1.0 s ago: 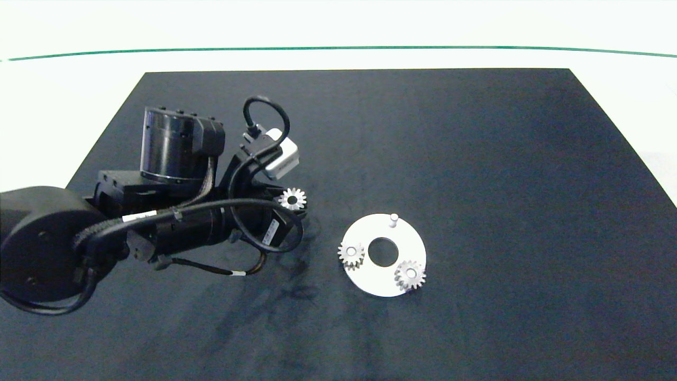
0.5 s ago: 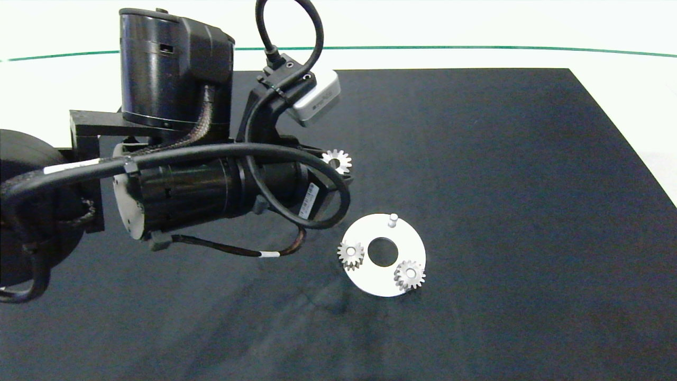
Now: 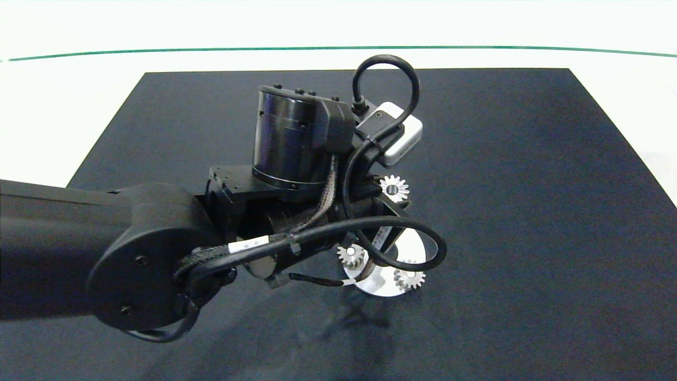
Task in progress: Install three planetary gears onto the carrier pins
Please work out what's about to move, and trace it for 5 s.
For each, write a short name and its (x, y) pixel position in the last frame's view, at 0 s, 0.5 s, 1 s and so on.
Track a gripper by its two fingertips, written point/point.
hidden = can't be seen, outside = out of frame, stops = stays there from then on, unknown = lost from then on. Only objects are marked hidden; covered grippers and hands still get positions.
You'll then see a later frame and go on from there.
small silver gear: (392, 190) (403, 203) (402, 208) (398, 210) stops
robot's left gripper: (391, 190)/(393, 192) (400, 204)/(402, 206) (400, 208)/(401, 210) (394, 207)/(395, 208) (396, 211)/(397, 212) stops

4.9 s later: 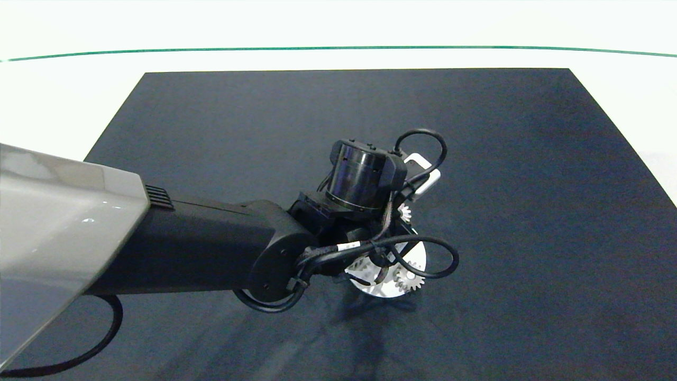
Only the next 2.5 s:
robot's left gripper: (396, 213)/(396, 213) (396, 213)/(396, 213) (396, 211)/(396, 211) (375, 192)/(417, 234) (374, 192)/(416, 234) (346, 166)/(394, 215)

